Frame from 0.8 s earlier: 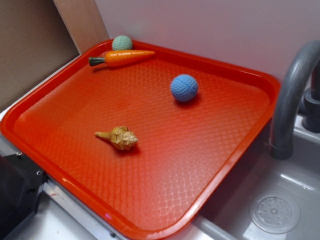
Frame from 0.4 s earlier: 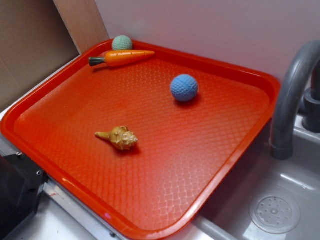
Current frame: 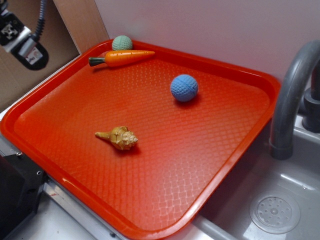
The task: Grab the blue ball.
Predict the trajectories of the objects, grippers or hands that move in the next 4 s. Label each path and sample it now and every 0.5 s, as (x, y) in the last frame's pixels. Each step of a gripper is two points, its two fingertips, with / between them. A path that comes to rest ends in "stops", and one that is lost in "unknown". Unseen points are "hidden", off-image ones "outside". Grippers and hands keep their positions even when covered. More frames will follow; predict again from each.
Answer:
blue ball: (184, 88) (184, 88) (184, 88) (184, 88) (186, 85) (185, 84) (149, 65) (98, 42) (67, 28)
robot's right gripper: (29, 38)/(44, 50) (38, 38)/(50, 51) (106, 61)/(129, 79) (166, 87)/(188, 104) (188, 83)/(211, 96) (192, 89)/(210, 99) (155, 65)/(171, 73) (83, 38)/(101, 42) (64, 30)/(83, 33)

